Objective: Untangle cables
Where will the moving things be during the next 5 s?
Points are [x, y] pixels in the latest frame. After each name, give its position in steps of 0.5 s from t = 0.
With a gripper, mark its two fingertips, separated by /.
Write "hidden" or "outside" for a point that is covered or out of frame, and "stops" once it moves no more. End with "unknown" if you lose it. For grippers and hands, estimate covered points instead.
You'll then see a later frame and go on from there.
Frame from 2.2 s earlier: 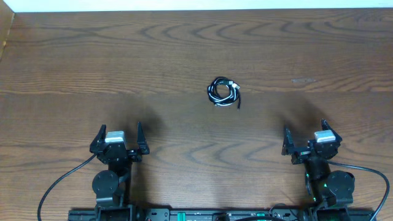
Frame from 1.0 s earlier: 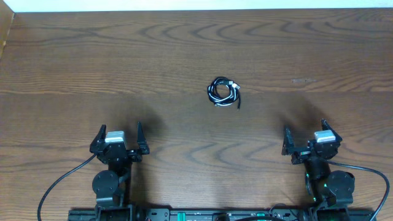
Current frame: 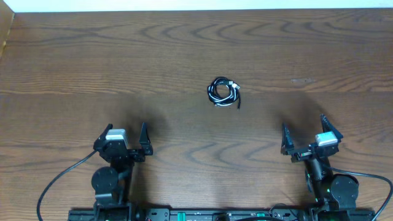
black cable: [223, 91] [223, 91] [223, 91] [223, 91] [223, 91] [223, 91] [230, 90] [244, 85] [248, 83] [246, 82] [244, 78]
white cable: [225, 95] [225, 95] [225, 95] [225, 95] [225, 95] [225, 95] [232, 92] [245, 86] [247, 86] [245, 84] [243, 79]
robot's left gripper: [112, 125]/[144, 124] [112, 93]/[146, 96] [159, 69]/[189, 77] [188, 86]/[213, 88] [193, 98]/[209, 90] [204, 101]/[214, 95] [216, 100]/[218, 99] [230, 81]/[232, 81] stops
robot's right gripper: [284, 124]/[319, 116] [291, 112]/[330, 104] [282, 65]/[318, 53] [263, 64]/[292, 52] [260, 63]/[285, 61] [261, 63]/[286, 63] [261, 65]/[286, 66] [262, 63]/[270, 65] [233, 77]/[241, 79] [233, 73]/[241, 76] [233, 71]/[233, 71]

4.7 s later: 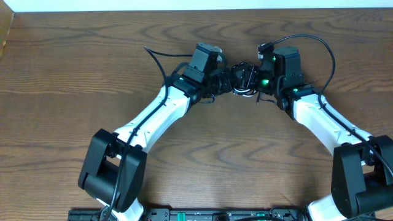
black cable: [245, 81] [243, 76] [239, 82] [238, 81] [242, 80] [240, 74] [241, 73] [239, 77] [238, 76] stops
white cable: [244, 83] [241, 76] [239, 82] [238, 82] [242, 83] [239, 77] [241, 75] [239, 77] [236, 77] stops
robot's left gripper: [234, 82]/[235, 81] [233, 80]/[234, 79] [227, 86]/[229, 86] [226, 86]/[227, 85] [231, 82]/[232, 82] [229, 77]/[229, 77] stops
robot's right gripper: [232, 72]/[239, 74] [232, 69]/[232, 69] [256, 45]/[256, 45] [243, 60]/[248, 63] [229, 72]/[234, 74] [231, 69]/[232, 69] [258, 43]/[258, 43] [249, 50]/[255, 54] [225, 68]/[231, 70] [232, 61]/[232, 61] [238, 62]/[239, 64]

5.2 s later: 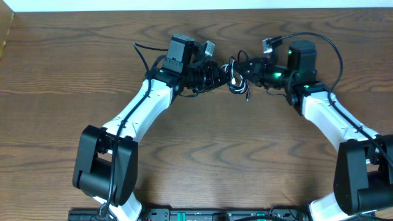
black cable: [238, 74] [237, 76] [236, 78] [235, 79] [233, 80] [231, 95] [222, 87] [223, 88] [224, 81] [225, 79] [223, 78]
white cable: [235, 77] [234, 79] [232, 81] [230, 83] [229, 85] [227, 96] [217, 87] [220, 87] [220, 79] [220, 77] [218, 76]
robot's left gripper: [229, 79]/[230, 78] [228, 78]/[229, 78] [227, 80]/[228, 80] [225, 80]/[226, 79] [224, 80]/[225, 80] [225, 94]/[226, 93] [215, 83]/[216, 83] [215, 77]/[216, 77] [214, 70]/[214, 70] stops
robot's right gripper: [232, 67]/[235, 69] [228, 67]/[228, 67] [241, 55]/[242, 55] [225, 70]/[235, 75] [226, 70]/[226, 70] [250, 63]/[250, 63] [237, 67]/[241, 68] [220, 78]/[224, 79] [220, 75]/[224, 75] [217, 73]/[221, 74] [219, 71]/[219, 71]

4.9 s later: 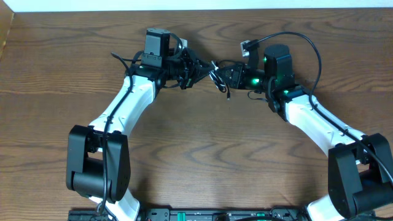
black cable: [223, 77] [223, 82] [238, 91] [239, 81] [228, 68] [223, 64] [222, 66] [223, 69] [224, 76] [221, 85] [219, 86]
white cable: [217, 76] [222, 77] [236, 87] [240, 76] [223, 67] [216, 65] [215, 66] [216, 69] [220, 77] [220, 87] [218, 89]
robot's left gripper: [213, 68]/[214, 67] [217, 75]/[217, 74] [234, 81]/[234, 81] [235, 58]/[235, 59] [221, 46]/[222, 45] [222, 48]/[222, 47] [223, 50]/[223, 50] [222, 50]/[223, 50] [217, 54]/[217, 53] [207, 81]/[207, 80] [209, 83]/[210, 82]
robot's right gripper: [218, 71]/[218, 71] [229, 58]/[229, 58] [242, 63]/[242, 63] [257, 85]/[257, 85] [256, 99]/[257, 100] [240, 68]/[248, 67] [224, 66]/[236, 66] [219, 75]/[229, 79] [223, 83]/[232, 86] [243, 85]/[250, 88] [220, 75]/[229, 75]

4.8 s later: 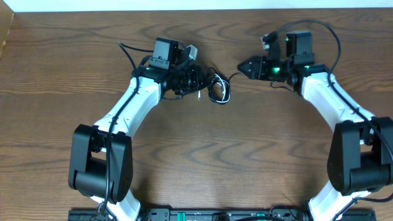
black cable: [220, 86] [219, 86] [218, 87] [219, 87] [220, 88] [219, 89] [216, 89] [214, 89] [212, 89] [212, 89] [216, 89]
robot's left gripper: [209, 82]/[210, 82] [208, 82]/[209, 82] [208, 82]/[209, 82] [209, 84]/[212, 83] [211, 84]/[221, 79] [196, 93]/[208, 88] [194, 88]/[206, 82] [173, 96]/[189, 89] [179, 84]/[201, 78] [192, 86]/[209, 83] [195, 83]/[205, 82]
robot's right gripper: [238, 67]/[246, 68] [218, 80]/[222, 81] [230, 49]/[230, 49] [237, 72]/[241, 75] [232, 79]/[238, 81] stops

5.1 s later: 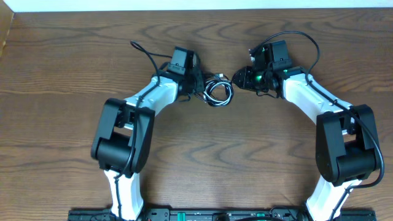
black cable: [217, 89] [221, 88] [225, 87] [225, 86] [220, 82] [217, 78] [216, 70] [215, 70] [214, 91] [217, 93] [230, 88]
white cable: [217, 90] [221, 90] [224, 90] [224, 90] [220, 88] [217, 85] [222, 78] [221, 83] [220, 92] [222, 92] [229, 87]
robot's left gripper: [197, 85]/[203, 84] [197, 86]/[201, 85] [202, 89]/[206, 88] [205, 91]/[206, 91] [211, 70]/[212, 70] [215, 62]/[216, 62] [214, 52]/[215, 52] [200, 51]/[202, 51] [195, 67]/[214, 63] [190, 81]/[211, 80] [193, 84]/[213, 85]
robot's right gripper: [234, 80]/[239, 81] [234, 80]/[240, 81] [235, 79]/[241, 81] [236, 79]/[243, 81] [231, 79]/[238, 79] [224, 78]/[231, 79] [216, 91]/[222, 93] [222, 90]/[226, 92] [222, 92]/[225, 93] [220, 93]/[226, 95] [226, 83]/[243, 85]

